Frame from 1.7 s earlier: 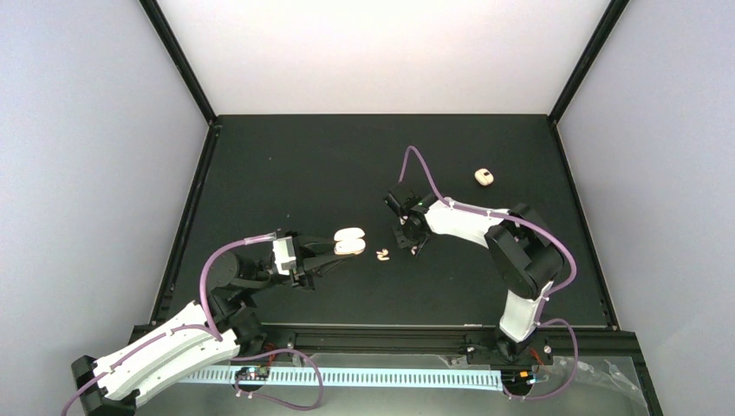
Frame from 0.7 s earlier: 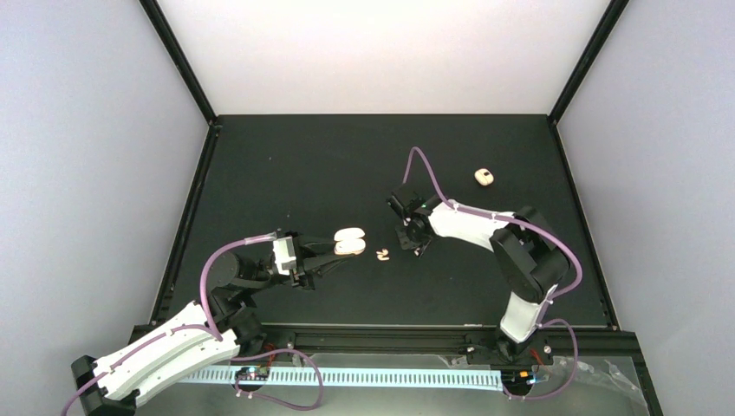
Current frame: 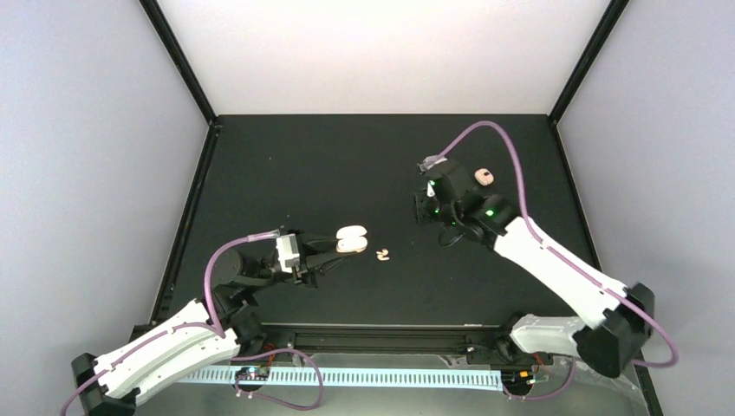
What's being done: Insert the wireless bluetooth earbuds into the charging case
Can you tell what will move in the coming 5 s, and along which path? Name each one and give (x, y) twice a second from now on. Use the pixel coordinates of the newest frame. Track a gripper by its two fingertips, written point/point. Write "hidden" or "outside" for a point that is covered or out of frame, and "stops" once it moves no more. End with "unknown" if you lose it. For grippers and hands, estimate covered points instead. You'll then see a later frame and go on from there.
white oval charging case: (351, 239) (376, 216) (407, 186) (425, 176) (429, 186) (432, 185) (435, 183) (434, 172) (437, 165) (440, 157) (442, 155)
white earbud: hidden (442, 179) (448, 174) (445, 171) (429, 182) (428, 182) (429, 180) (430, 175) (433, 169) (436, 163) (438, 160)
left gripper: (350, 240)/(357, 253) (375, 219)/(382, 231) (406, 191)/(413, 201) (423, 181)/(430, 192) (429, 189)/(436, 202) (432, 188)/(439, 201) (434, 187)/(441, 199) (432, 178)/(439, 190) (433, 172)/(441, 182) (435, 165)/(442, 175) (436, 163)/(444, 173)
right gripper: (417, 215)/(419, 222) (439, 182)/(441, 189) (452, 169)/(448, 177) (447, 167)/(442, 175) (436, 176)/(431, 182) (434, 177)/(428, 184) (435, 177)/(429, 184) (438, 170)/(431, 178) (441, 164)/(434, 171) (444, 157)/(436, 164) (446, 154)/(438, 160)

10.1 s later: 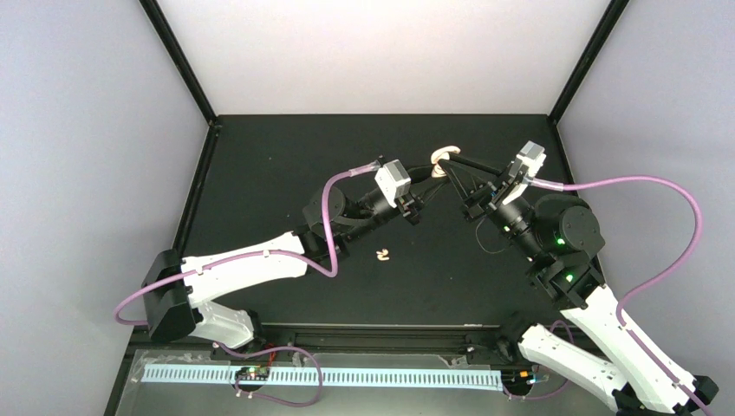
white oval charging case: (444, 161) (445, 158) (445, 157) (444, 156) (443, 156) (419, 192) (405, 230) (411, 239) (415, 229) (397, 203) (357, 170)
white earbud: (440, 162) (442, 161) (442, 162) (443, 162) (443, 163) (419, 197) hidden hidden hidden hidden hidden
left gripper: (439, 169)/(447, 177) (440, 166)/(448, 175) (439, 165)/(447, 174) (439, 164)/(447, 173) (438, 164)/(446, 172) (417, 197)/(425, 207) (402, 231)/(408, 245) (406, 238)/(413, 253) (412, 225)/(418, 241) (395, 198)/(400, 212) (356, 165)/(362, 174)
right gripper: (448, 154)/(440, 160) (449, 154)/(441, 161) (451, 155)/(438, 164) (451, 154)/(438, 167) (462, 150)/(444, 164) (488, 144)/(465, 161) (469, 163)/(448, 184) (433, 190)/(418, 214) (441, 194)/(427, 218) (452, 197)/(436, 215) (445, 214)/(434, 222)

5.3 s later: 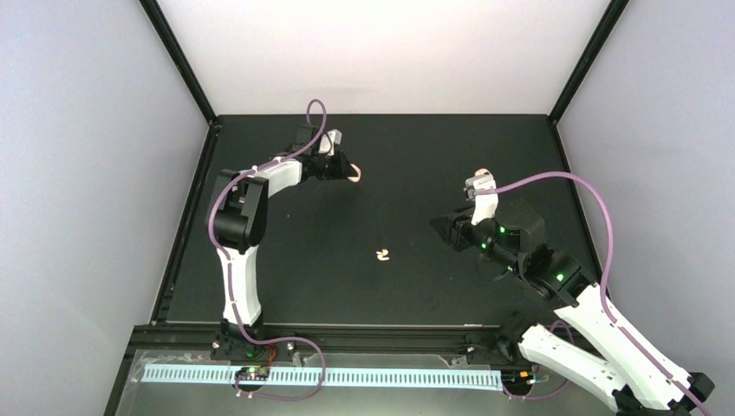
left gripper: (351, 168)/(357, 176) (350, 172)/(355, 181) (348, 170)/(355, 183) (329, 170)/(340, 187) (320, 176)/(333, 189) (324, 178)/(337, 192) stops
right gripper: (442, 214)/(431, 222) (439, 213)/(428, 221) (439, 213)/(426, 221) (438, 192)/(428, 204) (462, 147)/(454, 163) (486, 124)/(477, 141) (478, 136)/(468, 154) (469, 149)/(459, 167) (471, 142)/(464, 157) (468, 156)/(486, 166) (468, 167)/(488, 173)

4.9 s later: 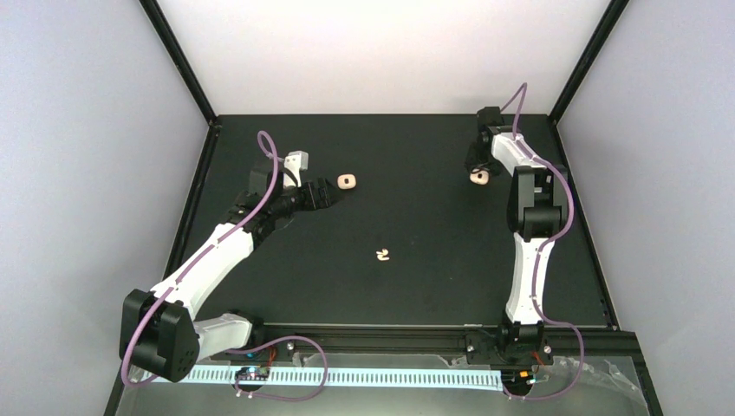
cream rounded charging case: (479, 177) (478, 177) (443, 166) (420, 167) (412, 169) (412, 169) (411, 169) (408, 167) (403, 174) (392, 209) (384, 236)
left gripper: (328, 180)/(342, 195) (328, 180)/(342, 195) (336, 190)/(356, 200) (361, 177)/(389, 190) (382, 164)/(411, 181) (395, 159)/(415, 177) (402, 158)/(415, 173) (401, 161)/(414, 172) (397, 171)/(409, 179) (389, 203)/(397, 216) (383, 228)/(389, 245)
right gripper: (467, 167)/(488, 172) (469, 171)/(488, 176) (437, 157)/(450, 170) (415, 157)/(429, 173) (408, 159)/(422, 175) (408, 158)/(422, 174) (407, 157)/(421, 173) (405, 155)/(419, 172) (404, 160)/(416, 179) (409, 186)/(407, 216) (413, 207)/(399, 245)

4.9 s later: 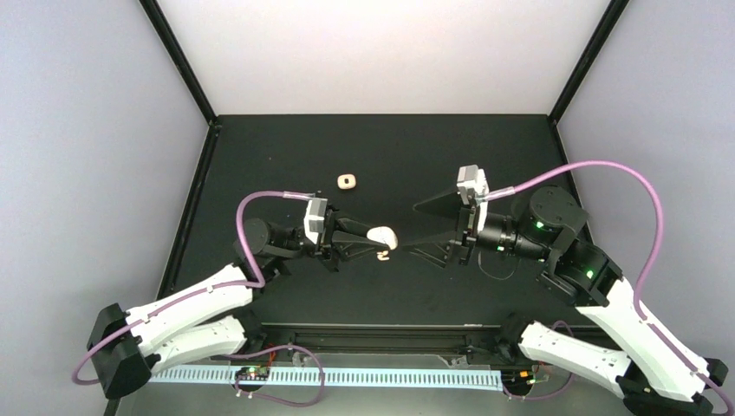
right gripper: (413, 207)/(400, 246) (410, 206)/(397, 241) (409, 204)/(396, 236) (405, 205)/(393, 236) (405, 206)/(392, 236) (406, 208)/(394, 238) (406, 209)/(394, 241) (405, 210)/(393, 240) (405, 211)/(393, 237) (407, 212)/(396, 233) (408, 213)/(397, 230)

